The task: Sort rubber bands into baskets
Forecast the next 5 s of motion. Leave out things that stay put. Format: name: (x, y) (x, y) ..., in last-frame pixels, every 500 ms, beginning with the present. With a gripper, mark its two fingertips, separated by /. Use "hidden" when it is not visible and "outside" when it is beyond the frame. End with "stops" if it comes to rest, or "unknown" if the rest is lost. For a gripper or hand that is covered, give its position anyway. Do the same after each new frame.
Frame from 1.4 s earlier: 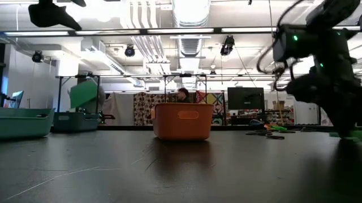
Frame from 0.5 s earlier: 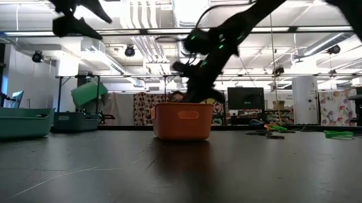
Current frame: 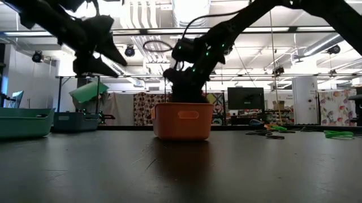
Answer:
green rubber bands: hidden hidden hidden hidden hidden hidden (159, 82) (88, 81) (17, 103) hidden hidden
left gripper: (119, 76)/(127, 65) (132, 94)/(142, 86) (145, 112)/(157, 107) (158, 130)/(173, 127) (165, 124)/(175, 122) (172, 118)/(177, 117) (159, 80)/(162, 79) (91, 80)/(94, 80) (28, 110)/(31, 109) (24, 124)/(28, 123) (17, 131)/(25, 129)
right gripper: (173, 126)/(181, 127) (186, 104)/(198, 107) (200, 83)/(214, 87) (214, 61)/(231, 67) (240, 57)/(256, 63) (265, 54)/(281, 60) (273, 46)/(281, 59) (272, 28)/(274, 57) (295, 9)/(306, 62) (296, 41)/(315, 90) (305, 101)/(328, 110)

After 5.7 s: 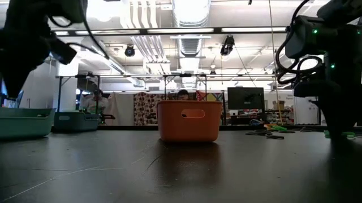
green rubber bands: (339, 135) (288, 107) hidden hidden hidden hidden hidden hidden hidden (25, 95) hidden
left gripper: (11, 99)/(16, 96) (64, 64)/(70, 54) (81, 69)/(89, 56) (97, 73)/(108, 59) (128, 92)/(138, 80) (152, 114)/(159, 109) (164, 128)/(169, 126) (169, 130)/(172, 129) (117, 115)/(119, 114) (50, 96)/(53, 95) (25, 89)/(30, 88)
right gripper: (334, 139)/(338, 139) (284, 107)/(287, 107) (228, 113)/(236, 115) (172, 118)/(185, 124) (179, 80)/(191, 88) (209, 49)/(218, 61) (221, 53)/(229, 65) (221, 55)/(229, 66) (222, 44)/(228, 58) (223, 30)/(228, 48) (229, 38)/(236, 54)

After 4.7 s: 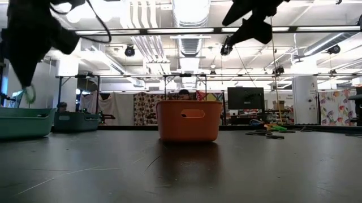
green rubber bands: (277, 129) (277, 129) (277, 129) (277, 129) (277, 127) (278, 125) (278, 112) hidden hidden hidden hidden
left gripper: (24, 89)/(27, 87) (26, 90)/(32, 88) (28, 91)/(37, 88) (57, 68)/(69, 60) (60, 61)/(73, 54) (54, 64)/(67, 58) (54, 65)/(66, 58) (98, 55)/(108, 43) (130, 67)/(142, 54) (149, 95)/(163, 85) (167, 123)/(184, 117)
right gripper: (223, 24)/(227, 44) (233, 47)/(242, 60) (242, 69)/(256, 77) (263, 107)/(275, 107) (275, 124)/(283, 123) (280, 124)/(284, 124) (280, 108)/(283, 108) (228, 107)/(230, 108) (205, 101)/(209, 105) (211, 88)/(217, 97) (217, 75)/(226, 88)

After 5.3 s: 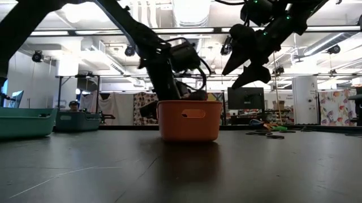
left gripper: (173, 130)/(189, 127) (178, 129)/(187, 128) (178, 116)/(180, 116) (84, 104)/(87, 104) (2, 105)/(5, 104) (0, 112)/(0, 111) (0, 124)/(5, 122) (0, 111)/(2, 108) (29, 71)/(36, 70) (54, 54)/(66, 52) (60, 53)/(73, 51)
right gripper: (223, 74)/(232, 89) (223, 72)/(232, 87) (227, 67)/(235, 82) (244, 64)/(252, 82) (250, 53)/(257, 74) (251, 52)/(258, 74) (249, 56)/(257, 76) (268, 85)/(279, 95) (257, 112)/(270, 118) (263, 123)/(275, 124) (272, 130)/(277, 130)

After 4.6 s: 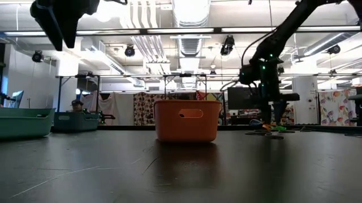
green rubber bands: (279, 129) (279, 130) (280, 117) (201, 97) (166, 117) (153, 131) (153, 131) (153, 131) (122, 110) (75, 77) hidden
left gripper: (60, 51)/(72, 48) (60, 54)/(73, 52) (89, 38)/(102, 25) (120, 21)/(123, 3) (110, 52)/(118, 37) (110, 85)/(125, 74) (131, 112)/(149, 104) (145, 130)/(163, 125) (121, 112)/(133, 109) (82, 81)/(88, 80) (23, 82)/(24, 81)
right gripper: (267, 125)/(278, 125) (274, 132)/(277, 132) (279, 111)/(282, 111) (204, 95)/(206, 96) (172, 109)/(182, 113) (170, 103)/(183, 110) (192, 68)/(203, 80) (208, 49)/(218, 62) (212, 44)/(221, 59) (214, 38)/(222, 55) (217, 25)/(225, 46)

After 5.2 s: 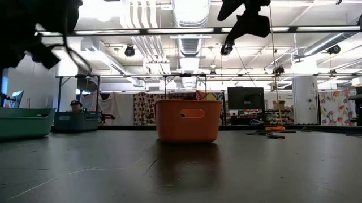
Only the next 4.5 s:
tangle of green and orange rubber bands: hidden hidden hidden hidden hidden hidden hidden hidden (133, 90) (176, 96)
left gripper: (0, 87)/(0, 87) (0, 124)/(0, 123) (0, 117)/(0, 112) (0, 85)/(0, 79) outside outside outside outside (139, 76)/(146, 69) (179, 83)/(186, 70)
right gripper: (219, 20)/(226, 43) (222, 12)/(231, 37) (228, 4)/(236, 31) (228, 5)/(236, 32) (228, 8)/(235, 34) (232, 3)/(238, 32) (233, 1)/(239, 30) (236, 1)/(241, 28) (245, 0)/(250, 25) (252, 0)/(257, 24)

